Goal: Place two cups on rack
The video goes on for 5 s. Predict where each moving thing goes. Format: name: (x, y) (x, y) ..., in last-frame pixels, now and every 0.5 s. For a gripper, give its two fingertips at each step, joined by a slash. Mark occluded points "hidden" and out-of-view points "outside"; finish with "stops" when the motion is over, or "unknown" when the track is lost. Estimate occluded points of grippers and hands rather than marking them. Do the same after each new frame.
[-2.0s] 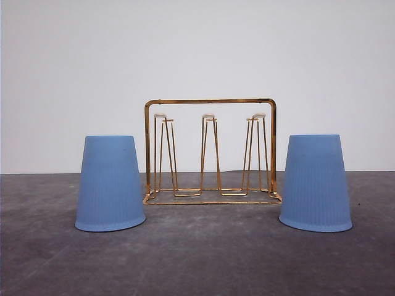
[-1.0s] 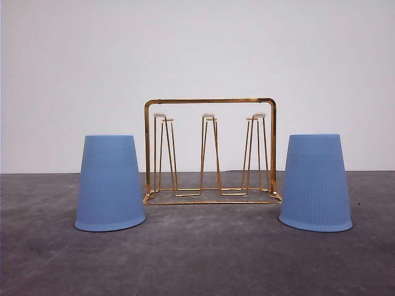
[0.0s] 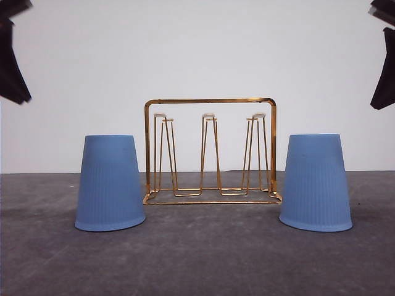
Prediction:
blue ribbed cup: (110, 184) (110, 184) (116, 171) (127, 149) (138, 137) (149, 142) (160, 146) stops
blue ribbed cup: (315, 184) (315, 184) (315, 184) (315, 184) (315, 184) (315, 184) (315, 184) (315, 184) (316, 184) (302, 122) (283, 59)
robot's left gripper: (27, 108)/(36, 104) (50, 109)/(83, 93) (99, 148)/(132, 139) (115, 164)/(133, 159) (149, 38)/(166, 28) (152, 94)/(172, 90) (157, 129)/(184, 125) (133, 77)/(160, 69) (44, 79)/(76, 73) (6, 106)/(43, 99) (6, 106)/(43, 98)
robot's right gripper: (369, 110)/(370, 110) (342, 101)/(382, 116) (331, 97)/(368, 112) (330, 97)/(368, 112) (333, 99)/(371, 115) (334, 101)/(373, 117) (334, 102)/(375, 119) (301, 100)/(339, 117) (291, 169)/(323, 178) (286, 119)/(306, 125) (259, 55)/(276, 63)

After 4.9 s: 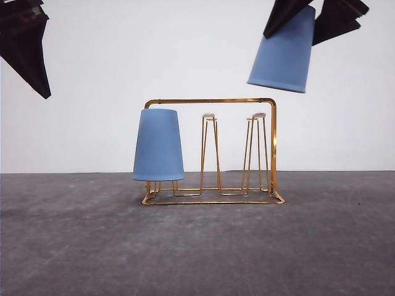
blue ribbed cup: (286, 49) (269, 122) (263, 147) stops
robot's left gripper: (6, 106)/(43, 98) (8, 105)/(45, 97) (11, 102)/(47, 94) outside/(18, 95) outside/(18, 95) outside outside outside outside stops
robot's right gripper: (270, 44)/(287, 54) (250, 110)/(267, 115) (244, 136)/(276, 145) (322, 79)/(362, 86) (382, 83)/outside outside outside outside (393, 61)/(394, 61) (389, 53)/(390, 53) outside

